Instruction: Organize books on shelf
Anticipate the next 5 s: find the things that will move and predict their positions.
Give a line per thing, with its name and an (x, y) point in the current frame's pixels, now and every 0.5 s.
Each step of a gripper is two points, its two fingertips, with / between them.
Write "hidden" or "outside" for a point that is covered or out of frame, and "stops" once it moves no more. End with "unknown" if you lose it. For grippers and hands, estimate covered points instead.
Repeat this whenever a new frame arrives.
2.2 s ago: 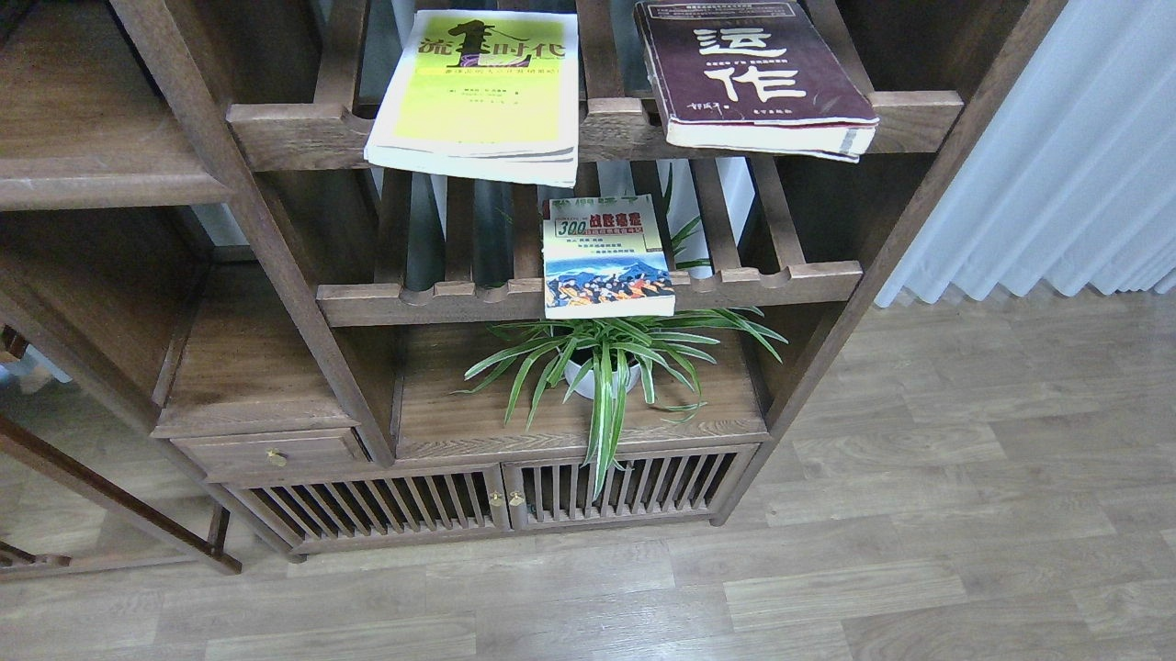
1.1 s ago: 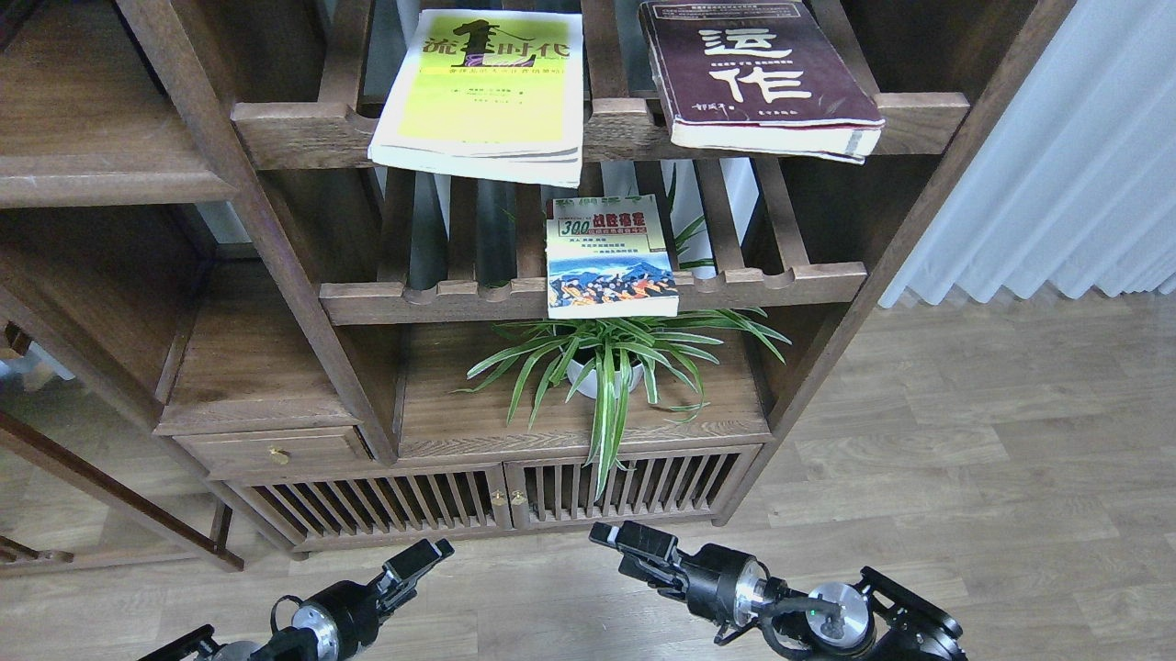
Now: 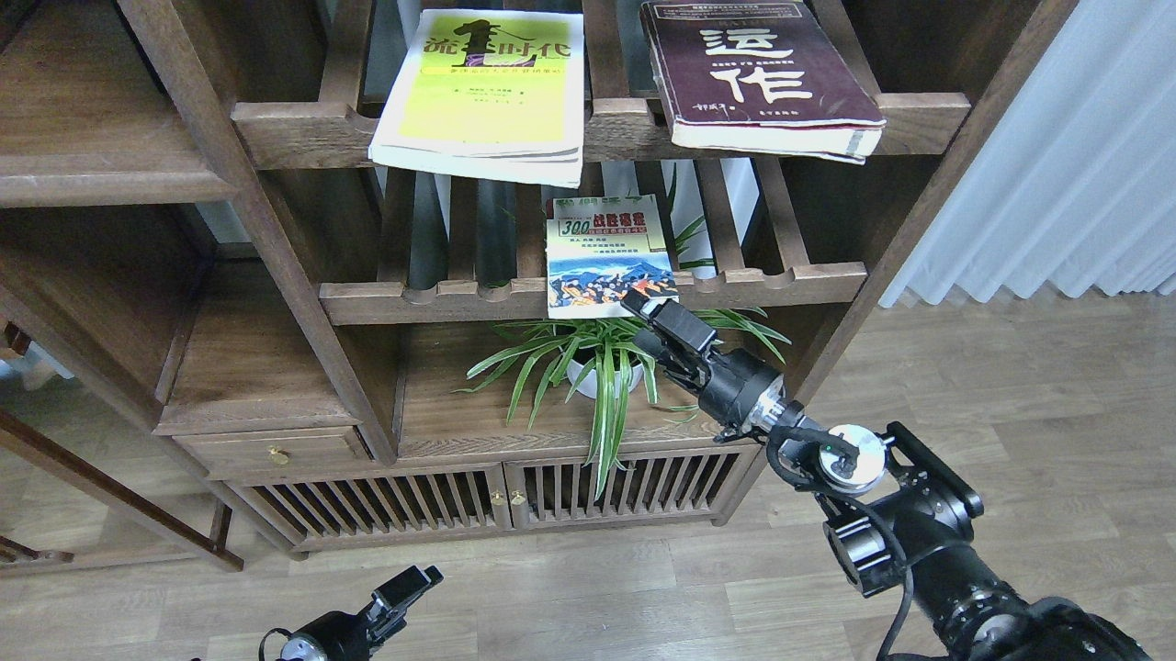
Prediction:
small book with blue mountain cover: (610, 255) (607, 254) (594, 251) (589, 297) (591, 393) (577, 466) (565, 476) (554, 486) (551, 481) (547, 485) (549, 494)
robot's left gripper: (411, 575)/(452, 631) (411, 575)/(452, 631) (408, 572)/(450, 627) (404, 569)/(448, 623) (428, 544)/(474, 596) (432, 491)/(490, 535) (506, 479)/(565, 526) (513, 471)/(573, 514) (503, 474)/(565, 515) (494, 442)/(551, 476) (536, 428)/(538, 429)
robot's right gripper: (656, 283)/(606, 338) (658, 265)/(609, 318) (614, 272)/(609, 278) (599, 294)/(597, 297) (610, 427)/(608, 429) (595, 499)/(593, 501) (571, 511)/(569, 513) (554, 520)/(553, 522) (569, 487)/(568, 488) (553, 534)/(552, 535) (552, 547)/(549, 550)

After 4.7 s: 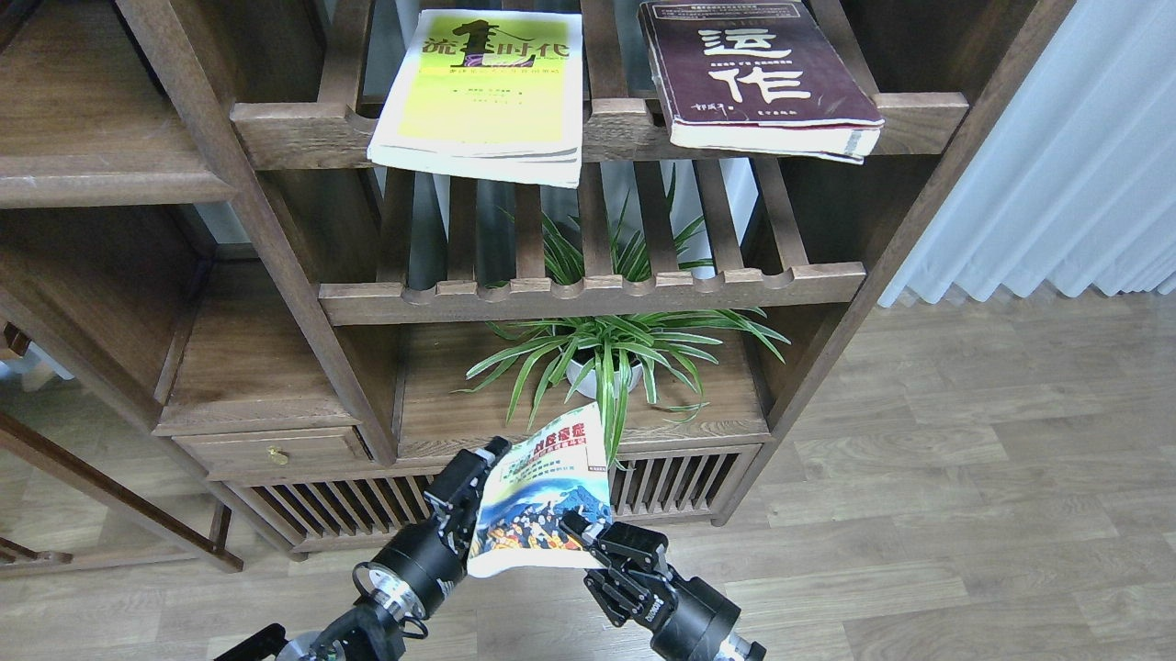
small book with blue mountain cover: (544, 496) (553, 494) (537, 517) (417, 532) (213, 472) (17, 276) (0, 134) (0, 65) (0, 16) (0, 45) (0, 55)
robot's left gripper: (521, 450)/(552, 471) (536, 423)/(536, 423) (537, 463)/(538, 463) (420, 471)/(420, 471) (219, 394)/(219, 395) (3, 196)/(3, 197) outside outside outside outside outside
robot's right gripper: (551, 540)/(549, 542) (553, 547)/(550, 550) (570, 536)/(528, 598) (576, 527)/(536, 598) (582, 526)/(543, 596) (583, 524)/(544, 593) (583, 524)/(544, 593) (587, 518)/(547, 586) (588, 518)/(548, 586) (594, 520)/(554, 587) (596, 525)/(557, 592)

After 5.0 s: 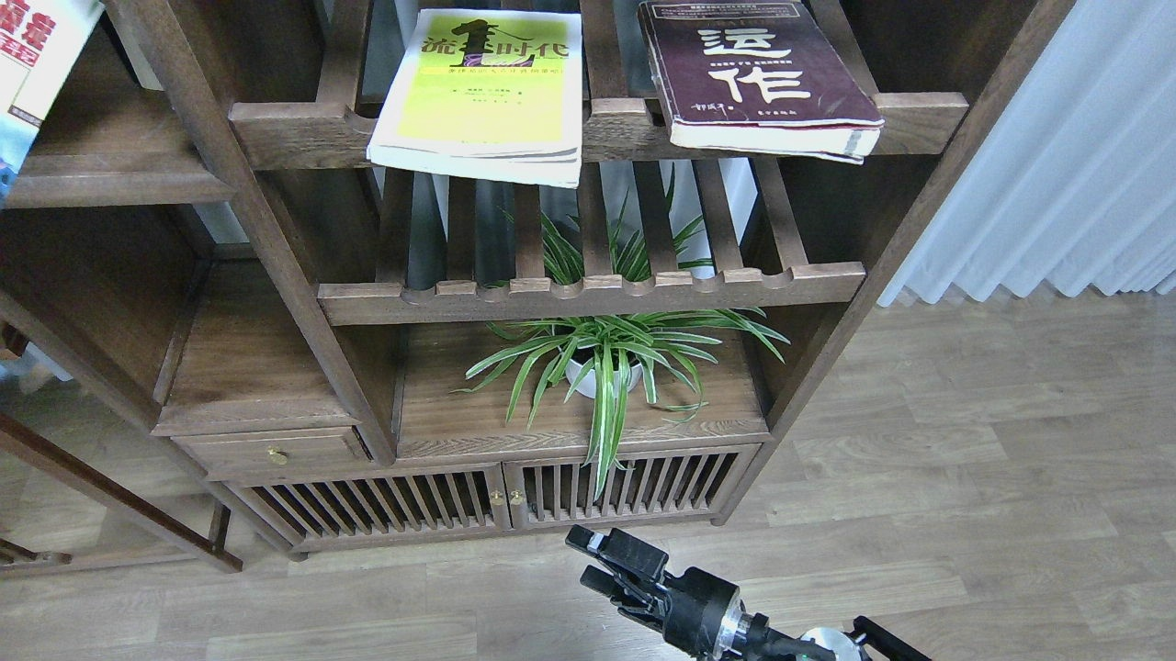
small book with blue mountain cover: (0, 55) hidden hidden (0, 9) (0, 1) (21, 35) (26, 73) stops
robot's left gripper: outside outside outside outside outside outside outside outside outside (62, 321)/(79, 416) (261, 505)/(290, 581)
robot's right gripper: (597, 526)/(557, 593) (597, 526)/(558, 593) (599, 527)/(559, 593) (599, 531)/(559, 598) (600, 535)/(560, 601) (600, 539)/(560, 606) (600, 541)/(560, 607) (601, 542)/(561, 608) (602, 539)/(562, 605) (616, 502)/(571, 563) (627, 364)/(573, 423)

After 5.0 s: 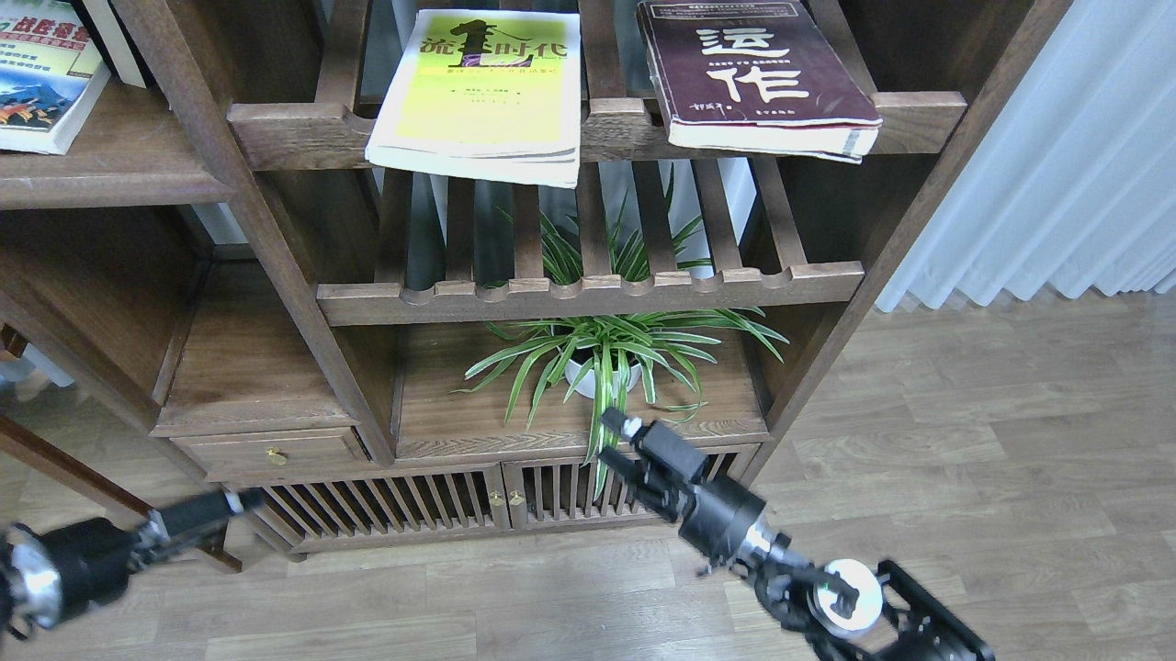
thick maroon book: (757, 77) (757, 77) (757, 77) (757, 77) (759, 75) (775, 61) (796, 46) (829, 162) (683, 451) (625, 490) (619, 461)
robot's left gripper: (259, 502)/(287, 579) (271, 552)/(301, 627) (268, 553)/(299, 627) (269, 559)/(300, 632) (269, 560)/(300, 632) (254, 560)/(286, 631) (240, 540)/(275, 609) (315, 522)/(353, 589) (443, 493)/(485, 560) (503, 491)/(552, 560) (509, 411)/(568, 468)
robot's right gripper: (627, 369)/(573, 428) (690, 250)/(627, 308) (766, 153)/(694, 210) (791, 97)/(715, 156) (797, 72)/(737, 120) (798, 74)/(784, 85) (834, 70)/(832, 72) (824, 343)/(823, 343) (662, 468)/(662, 468) (623, 453)/(623, 453) (618, 432)/(617, 432)

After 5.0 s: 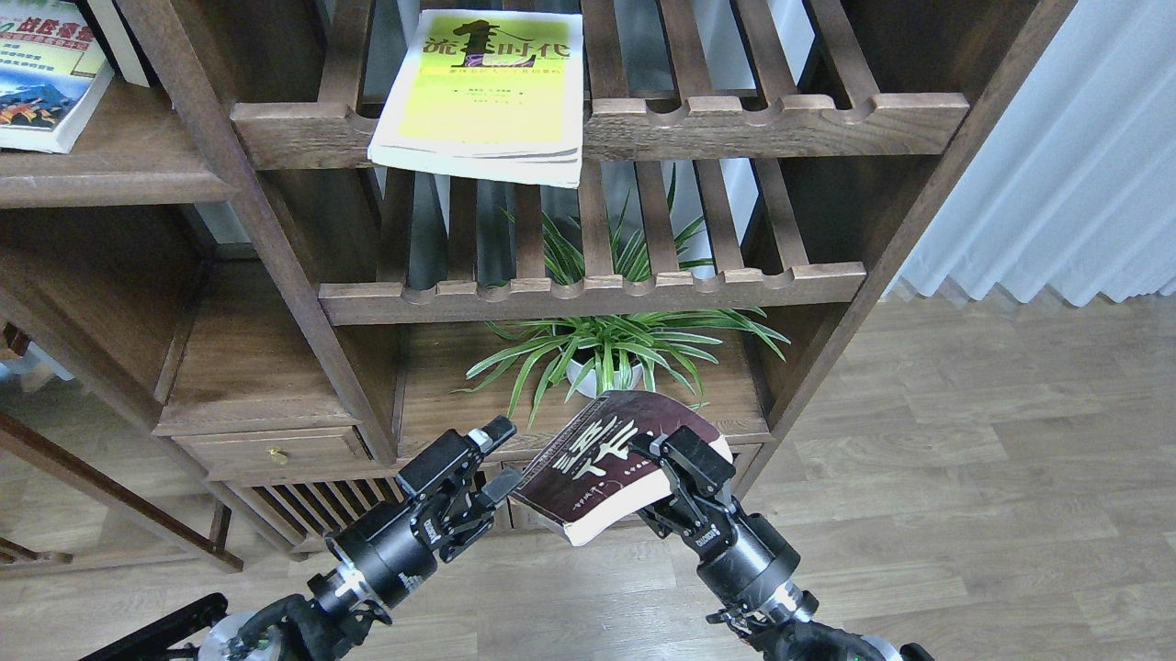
thick maroon book: (619, 461) (641, 442) (643, 425) (625, 427) (616, 424) (590, 407) (569, 411) (445, 467) (172, 334) hidden hidden
robot's left gripper: (509, 411)/(568, 469) (541, 444)/(602, 503) (531, 439)/(595, 496) (544, 427)/(610, 474) (551, 397)/(608, 435) (574, 385)/(576, 387) (518, 410)/(519, 411) (373, 464)/(373, 464) (111, 327)/(112, 329) outside outside
robot's right gripper: (618, 432)/(617, 432) (638, 397)/(637, 397) (639, 391)/(638, 391) (624, 393)/(623, 393) (614, 399)/(613, 400) (597, 419)/(596, 420) (588, 467)/(536, 536) (589, 496)/(543, 568) (595, 493)/(550, 563) stops

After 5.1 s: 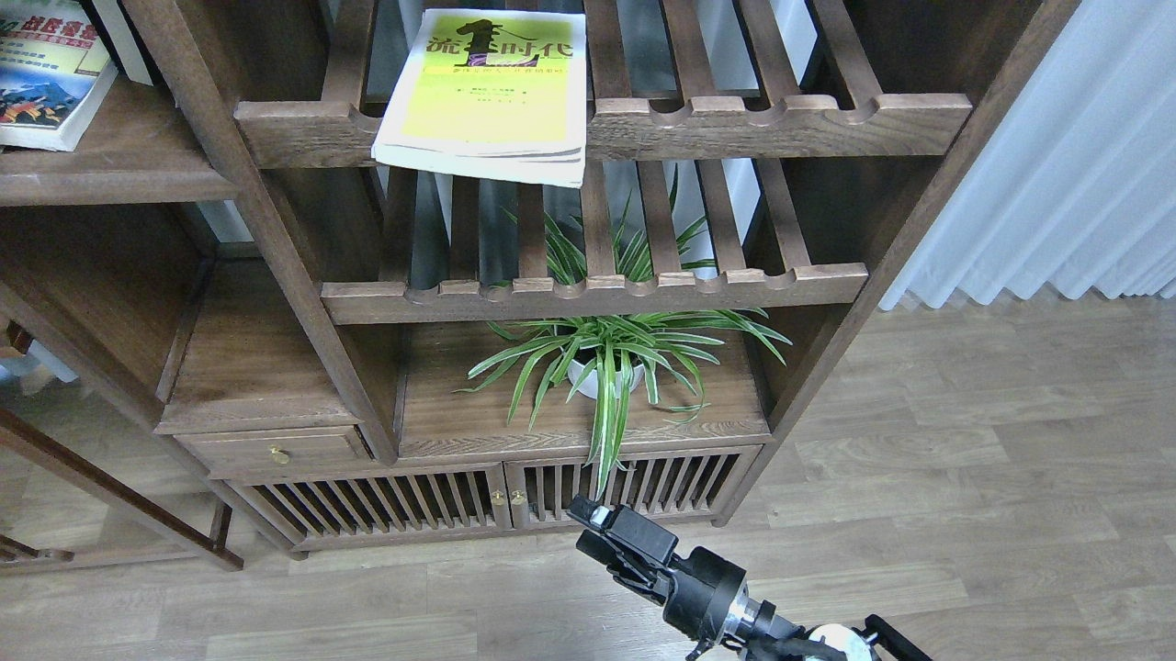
thick maroon book: hidden (0, 0) (0, 0) (8, 7) (61, 56) (64, 61) (59, 28) (21, 0) (2, 8) (11, 53) (63, 97)
robot's right gripper: (597, 489)/(552, 558) (599, 488)/(554, 557) (601, 493)/(556, 561) (602, 495)/(556, 563) (602, 499)/(556, 568) (601, 500)/(556, 569) (602, 501)/(557, 570) (603, 503)/(558, 572) (604, 513)/(559, 581) stops

